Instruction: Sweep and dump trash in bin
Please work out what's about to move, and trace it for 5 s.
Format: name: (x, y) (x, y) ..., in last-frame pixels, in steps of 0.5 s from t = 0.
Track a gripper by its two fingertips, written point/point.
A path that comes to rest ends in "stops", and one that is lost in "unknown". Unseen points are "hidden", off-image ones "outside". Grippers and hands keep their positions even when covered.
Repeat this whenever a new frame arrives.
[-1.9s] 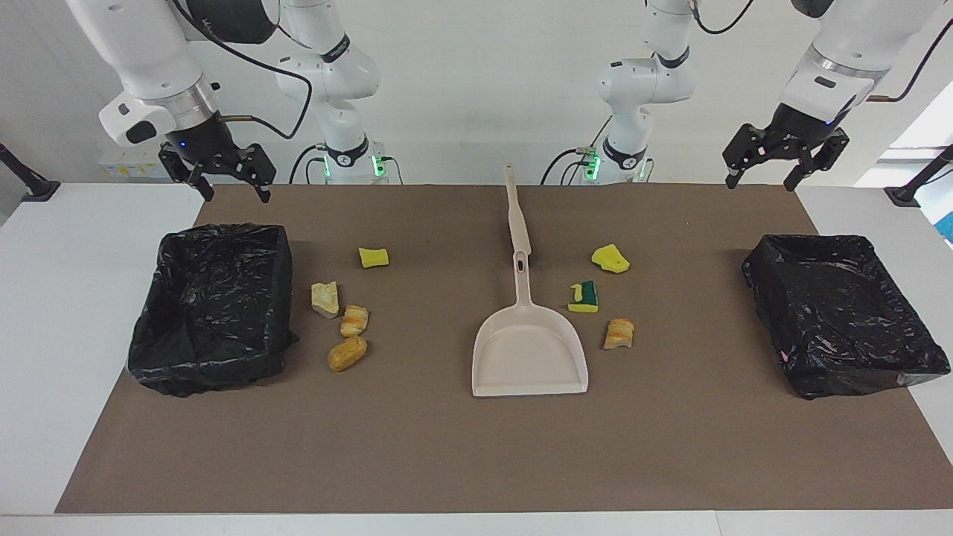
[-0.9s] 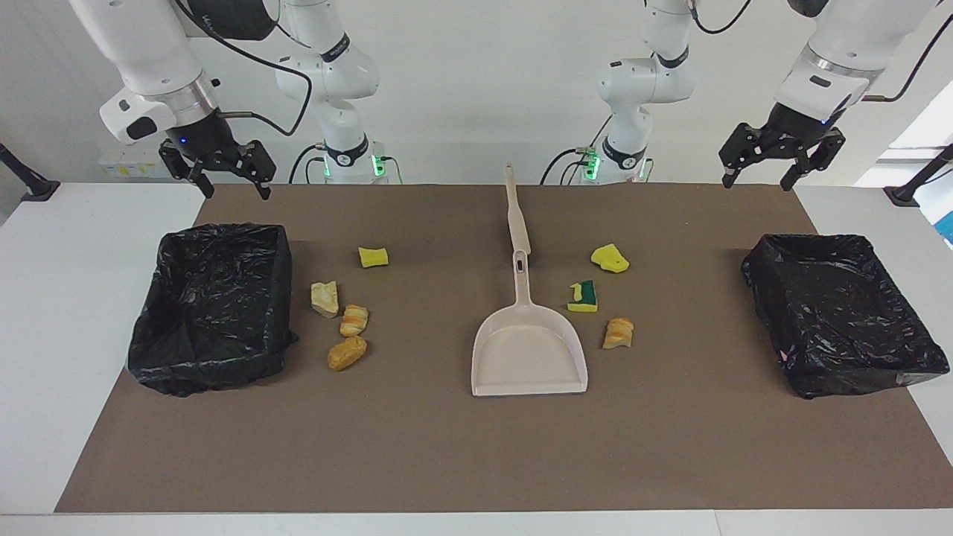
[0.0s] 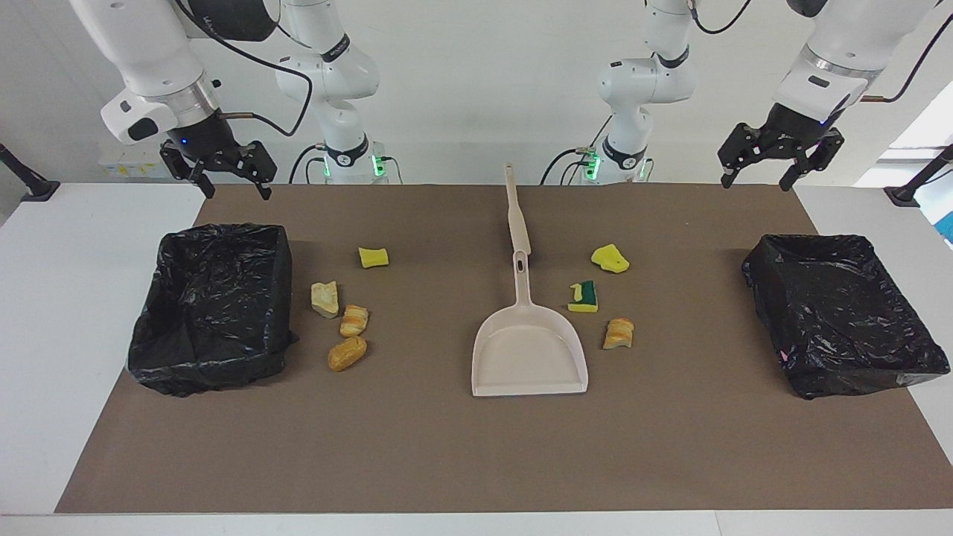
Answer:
beige hand brush: (517, 217) (517, 217) (517, 217) (517, 217) (517, 217) (517, 217) (517, 217) (529, 223) (568, 226) (639, 229) (653, 235)
robot's left gripper: (729, 184)/(783, 186) (724, 183)/(778, 185) (670, 171)/(721, 175) (602, 173)/(646, 176) (547, 188)/(585, 189) (504, 190)/(538, 190) (503, 195)/(528, 195) (510, 196)/(519, 196) (543, 194)/(552, 192) (607, 196)/(616, 191) (627, 208)/(636, 203)
robot's right gripper: (214, 195)/(266, 197) (214, 195)/(266, 196) (216, 194)/(269, 195) (219, 194)/(271, 195) (220, 193)/(272, 194) (222, 189)/(274, 190) (248, 194)/(300, 192) (290, 222)/(341, 218) (328, 249)/(377, 244) (406, 286)/(452, 282) (484, 282)/(526, 282)

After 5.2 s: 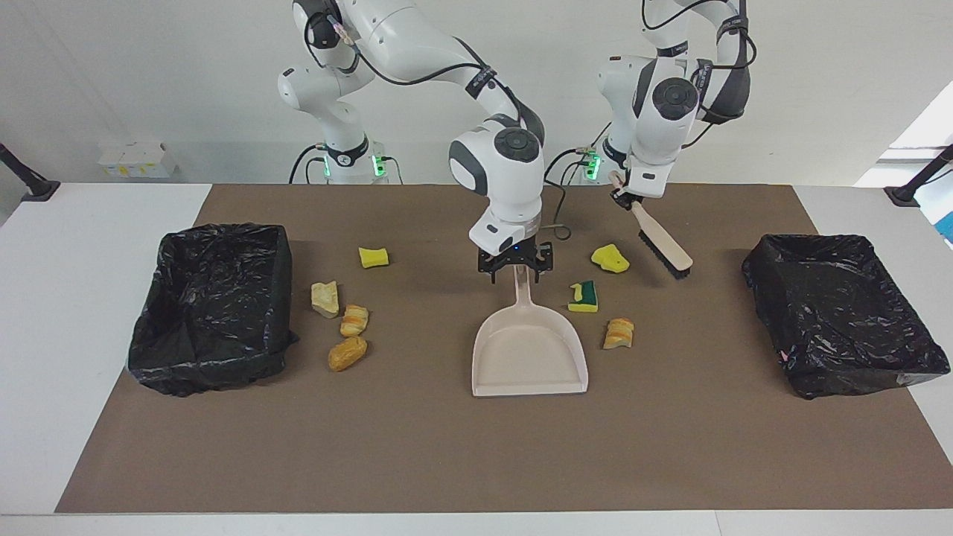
beige dustpan: (529, 344) (529, 344) (529, 344) (516, 346) (496, 334) (470, 312) (469, 301) (488, 298) stops
beige hand brush: (660, 238) (663, 240) (663, 240) (663, 240) (652, 244) (634, 251) (610, 266) (587, 276) (539, 271) (519, 270) (587, 295)
irregular yellow sponge piece: (609, 259) (609, 259) (609, 259) (609, 259) (608, 259) (605, 260) (586, 274) (565, 280) (506, 277) (490, 280) (490, 280)
green and yellow sponge piece: (584, 296) (584, 296) (584, 296) (584, 296) (584, 296) (584, 296) (579, 306) (567, 310) (514, 313) (503, 316) (503, 316)
robot's left gripper: (629, 208)/(638, 203) (632, 209)/(641, 204) (632, 209)/(641, 204) (632, 209)/(641, 204) (629, 208)/(638, 204) (608, 219)/(617, 215) (579, 242)/(588, 239) (566, 244)/(576, 244) (516, 233)/(526, 234) (542, 249)/(553, 250) (626, 274)/(638, 274)
robot's right gripper: (505, 282)/(539, 280) (507, 285)/(534, 284) (510, 283)/(531, 281) (505, 284)/(518, 283) (426, 278)/(439, 273) (394, 271)/(403, 260) (403, 283)/(406, 272) (431, 292)/(432, 281) stops

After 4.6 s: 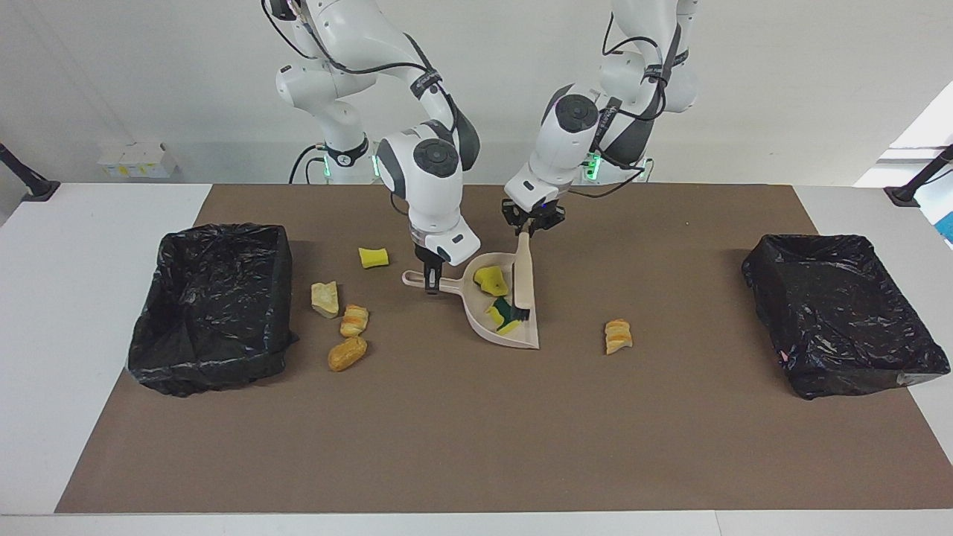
beige dustpan: (494, 298) (494, 298) (494, 298) (494, 298) (494, 298) (484, 304) (481, 306) (357, 308) (242, 293) (204, 282) (176, 271)
beige hand brush: (523, 271) (601, 300) (663, 323) (630, 314) (566, 284) (570, 267) (575, 265) (533, 229) (524, 222) stops
irregular yellow sponge piece: (490, 280) (490, 280) (490, 280) (490, 280) (490, 280) (480, 287) (477, 290) (356, 289) (246, 273) (208, 263) (194, 257)
green and yellow sponge piece: (503, 316) (503, 316) (503, 316) (503, 316) (503, 316) (493, 323) (490, 326) (361, 330) (243, 313) (203, 304) (181, 294)
striped croissant piece: (618, 337) (618, 337) (618, 337) (601, 329) (533, 293) (507, 292) (504, 295) (385, 294) (277, 280) (237, 273) (246, 278)
robot's left gripper: (556, 256)/(567, 256) (640, 277)/(651, 278) (663, 282)/(674, 284) (604, 261)/(613, 264) (553, 240)/(562, 244) (564, 232)/(574, 233) (550, 216)/(560, 215) (513, 194)/(523, 194) (512, 193)/(521, 192) (505, 200)/(532, 200) (524, 228)/(564, 227)
robot's right gripper: (432, 293)/(433, 282) (432, 293)/(433, 282) (432, 293)/(433, 282) (432, 293)/(433, 282) (431, 295)/(431, 283) (425, 298)/(426, 286) (375, 299)/(378, 287) (269, 296)/(275, 283) (157, 277)/(165, 264) (80, 247)/(88, 233) (79, 240)/(86, 226)

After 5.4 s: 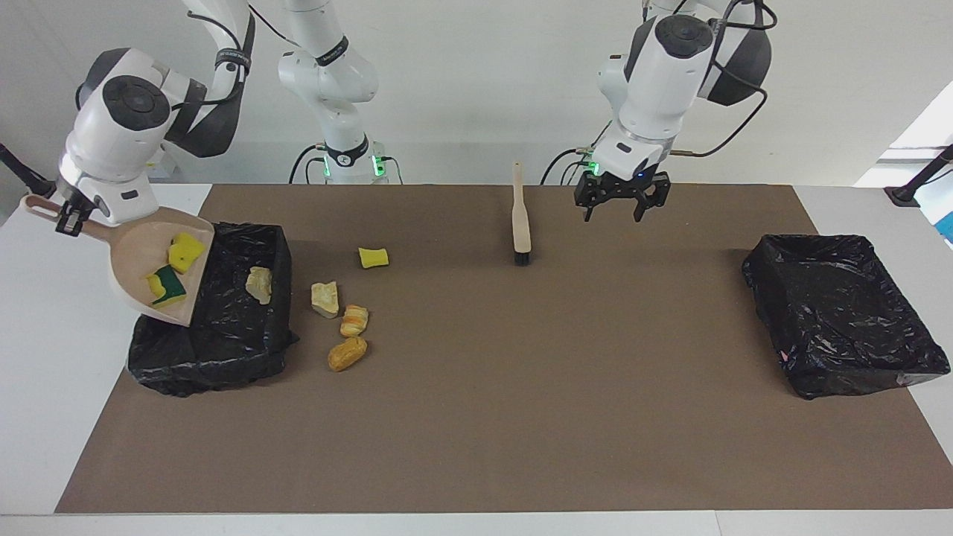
beige dustpan: (155, 262) (164, 266) (160, 250) (210, 264) (268, 295) (323, 312) (456, 336) (527, 357) (536, 360) stops
irregular yellow sponge piece: (185, 252) (196, 258) (205, 275) hidden (204, 275) stops
green and yellow sponge piece: (165, 286) (177, 290) (222, 304) hidden hidden (222, 304) stops
robot's left gripper: (584, 219)/(631, 219) (658, 199)/(709, 200) (688, 179)/(740, 182) (703, 177)/(756, 179) (712, 177)/(766, 180) (716, 179)/(770, 181) (717, 179)/(771, 181) (716, 178)/(770, 181) (715, 178)/(769, 181) (707, 182)/(761, 186) (633, 210)/(686, 218)
robot's right gripper: (63, 231)/(69, 216) (83, 221)/(88, 207) (78, 203)/(85, 190) (143, 221)/(155, 211) (234, 226)/(251, 221) (337, 248)/(352, 244) (457, 265)/(472, 264) (527, 294)/(540, 294) (519, 289)/(552, 289) (519, 224)/(559, 226) (509, 201)/(545, 204)

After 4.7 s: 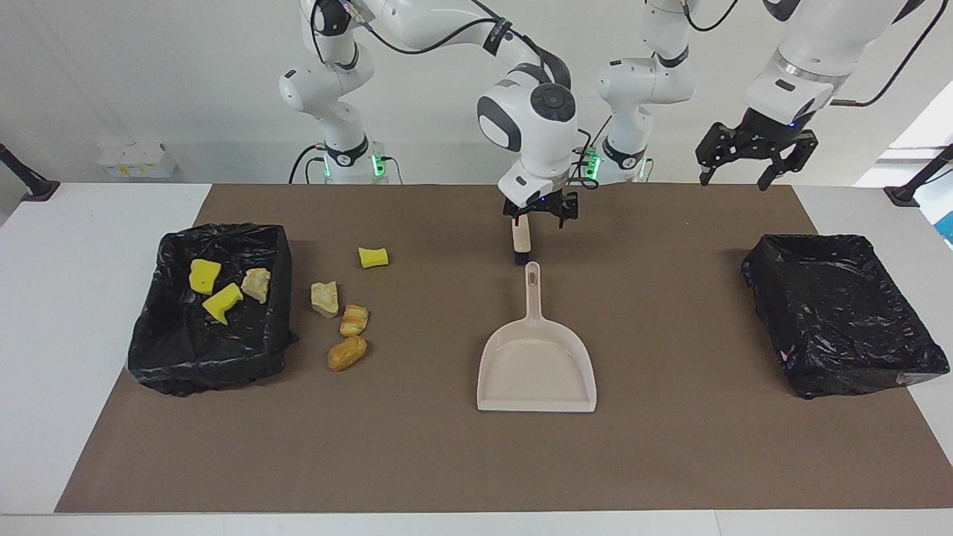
beige dustpan: (536, 360) (536, 360) (536, 360) (536, 360) (536, 360) (536, 360) (538, 363) (534, 355) (529, 330) (528, 307) (526, 293)
beige hand brush: (520, 219) (520, 219) (520, 219) (520, 219) (478, 229) (421, 245) (348, 283) (311, 298) (318, 297) (360, 301) (420, 303)
pale bread chunk: (325, 299) (325, 299) (325, 299) (325, 299) (325, 299) (325, 299) (325, 299) (325, 298) (327, 299) (356, 304) (410, 306)
striped croissant piece: (354, 320) (354, 320) (354, 320) (354, 320) (354, 320) (354, 320) (354, 320) (354, 320) (354, 320) (385, 322) (441, 325)
robot's left gripper: (684, 193)/(738, 199) (597, 220)/(647, 227) (518, 260)/(563, 265) (507, 284)/(548, 288) (519, 295)/(553, 297) (519, 302)/(544, 304) (538, 308)/(552, 310) (563, 292)/(575, 299) (576, 284)/(583, 295) (582, 273)/(587, 284) (574, 262)/(580, 273)
robot's right gripper: (521, 207)/(559, 210) (505, 193)/(536, 197) (505, 191)/(529, 195) (512, 193)/(521, 194) (483, 194)/(492, 196) (424, 209)/(434, 211) (342, 244)/(353, 245) (303, 257)/(315, 257) (307, 257)/(319, 257) (361, 267)/(372, 267) (419, 266)/(429, 265)

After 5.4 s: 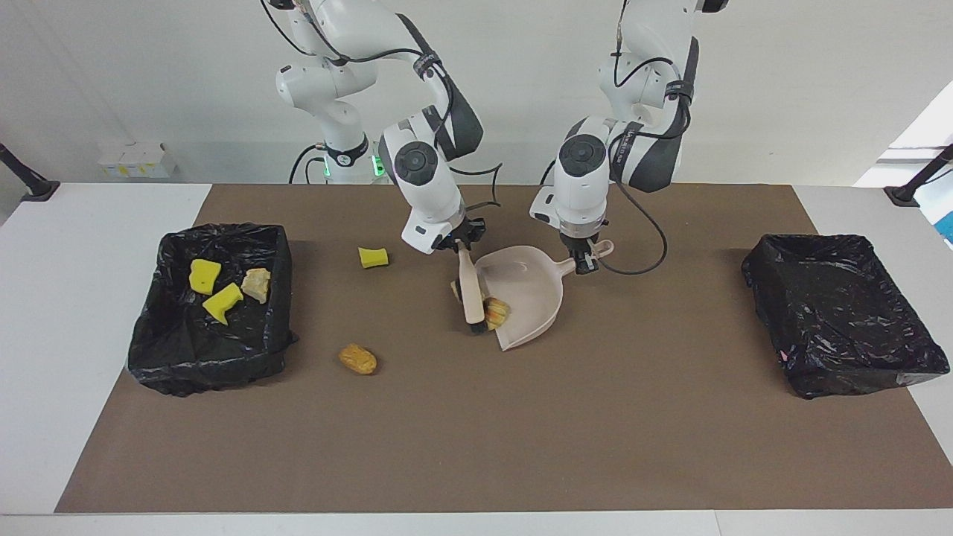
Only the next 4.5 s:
beige hand brush: (471, 284) (485, 279) (415, 272) (375, 241) (373, 237) (388, 268) (378, 288) (351, 323) (339, 346) (343, 350)
small yellow sponge block: (374, 258) (374, 258) (374, 258) (368, 256) (374, 264) (403, 297) (397, 318) (374, 348) (364, 372) (370, 382)
pale bread chunk: (465, 290) (509, 284) stops
striped croissant piece: (496, 313) (521, 308) stops
robot's right gripper: (472, 245)/(482, 242) (466, 238)/(476, 235) (404, 227)/(414, 228) (388, 194)/(397, 200) (390, 200)/(398, 204) (405, 229)/(415, 232) (368, 260)/(380, 261) (330, 291)/(342, 289) (319, 312)/(331, 309) (368, 301)/(379, 298)

